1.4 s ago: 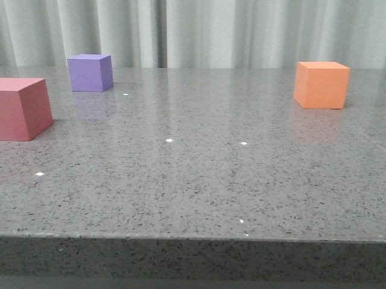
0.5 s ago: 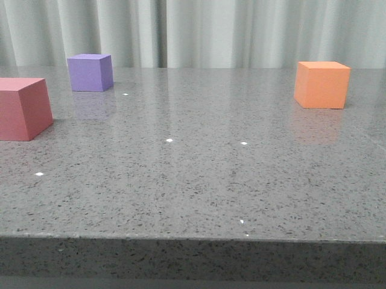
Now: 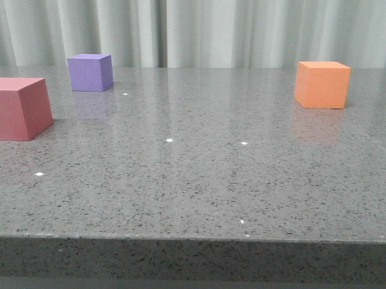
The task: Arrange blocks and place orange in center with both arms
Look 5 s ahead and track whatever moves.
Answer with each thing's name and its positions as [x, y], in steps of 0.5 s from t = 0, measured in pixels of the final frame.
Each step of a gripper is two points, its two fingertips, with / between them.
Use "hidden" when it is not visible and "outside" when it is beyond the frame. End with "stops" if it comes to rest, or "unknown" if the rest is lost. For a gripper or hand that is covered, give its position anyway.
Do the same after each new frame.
orange block: [321, 85] [321, 85] [321, 85] [322, 84] [323, 81] [300, 69] [247, 61] [206, 79] [196, 87] stops
right gripper: outside outside outside [319, 32]/[379, 37] [310, 61]/[362, 60] [279, 69]/[327, 63] [224, 60]/[271, 58] [183, 78]/[228, 82] [170, 84]/[222, 89] [204, 22]/[263, 28] outside

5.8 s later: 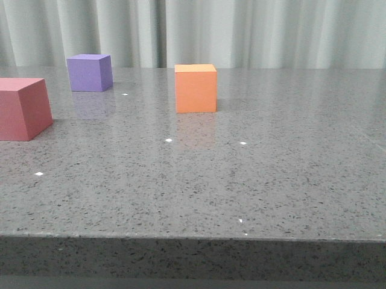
left gripper: outside outside outside outside outside outside outside outside outside [163, 54]/[227, 59] [162, 77]/[223, 82]

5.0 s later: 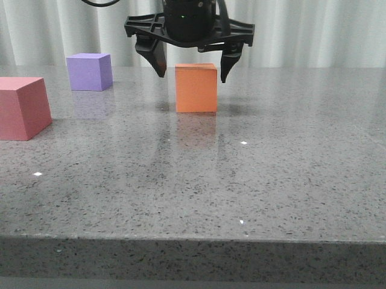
orange block: [196, 88] [195, 87] [129, 33] [75, 17] [54, 58] [58, 82] [63, 84] stops
left gripper: [162, 77]/[223, 82] [173, 76]/[215, 81] outside outside [34, 44]/[70, 50] [39, 69]/[73, 75] [43, 72]/[77, 78] [33, 61]/[81, 67] outside outside outside

